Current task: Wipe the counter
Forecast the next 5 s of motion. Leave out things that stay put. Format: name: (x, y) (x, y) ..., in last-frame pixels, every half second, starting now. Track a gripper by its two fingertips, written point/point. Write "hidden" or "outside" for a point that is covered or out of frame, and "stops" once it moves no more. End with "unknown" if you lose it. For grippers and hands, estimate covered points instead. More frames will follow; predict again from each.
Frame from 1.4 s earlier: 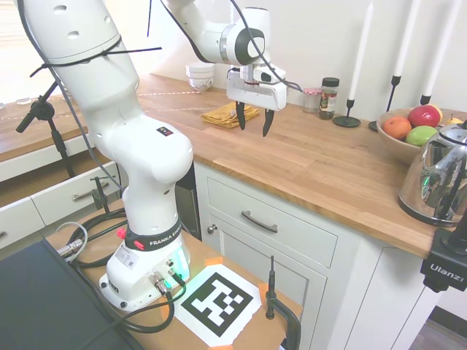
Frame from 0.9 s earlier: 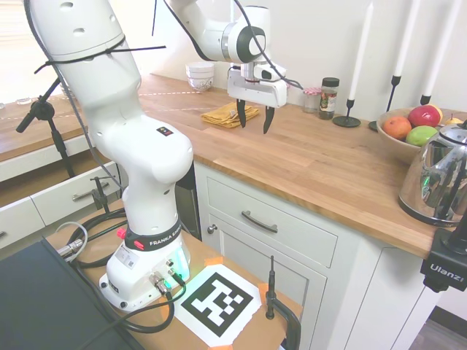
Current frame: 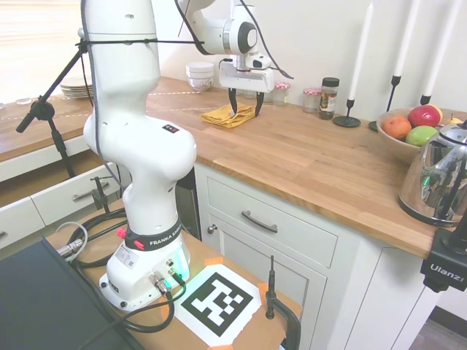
yellow cloth: (230, 114) (230, 114) (230, 114) (231, 114) (233, 115) (237, 115) (241, 115) (245, 116) (261, 119) (292, 127) (313, 132)
gripper: (256, 113)/(237, 110) (245, 108)/(226, 106) (237, 108)/(220, 106) (238, 113)/(221, 111) (241, 113)/(224, 112) (242, 114)/(228, 112) (241, 114)/(233, 113) (238, 113)/(237, 113) (256, 116)/(255, 116) (291, 124)/(289, 124) (308, 129)/(306, 129)

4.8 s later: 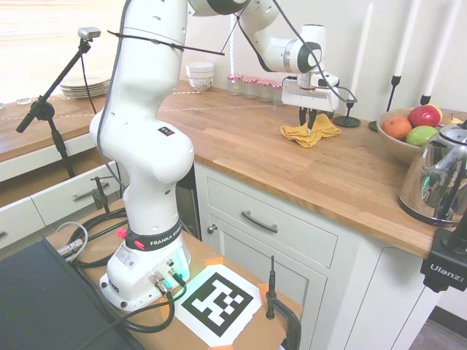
yellow cloth: (311, 131) (316, 133) (313, 133) (288, 126) (254, 118) (236, 114) (226, 113) (225, 113) (222, 114) (219, 114) (216, 114)
gripper: (306, 129)/(304, 129) (311, 130)/(309, 130) (313, 132)/(311, 131) (287, 124)/(286, 124) (252, 117)/(251, 117) (233, 113)/(232, 113) (223, 111)/(222, 111) (223, 111)/(221, 112) (224, 112)/(214, 112) (222, 111)/(208, 111) (224, 109)/(207, 108)

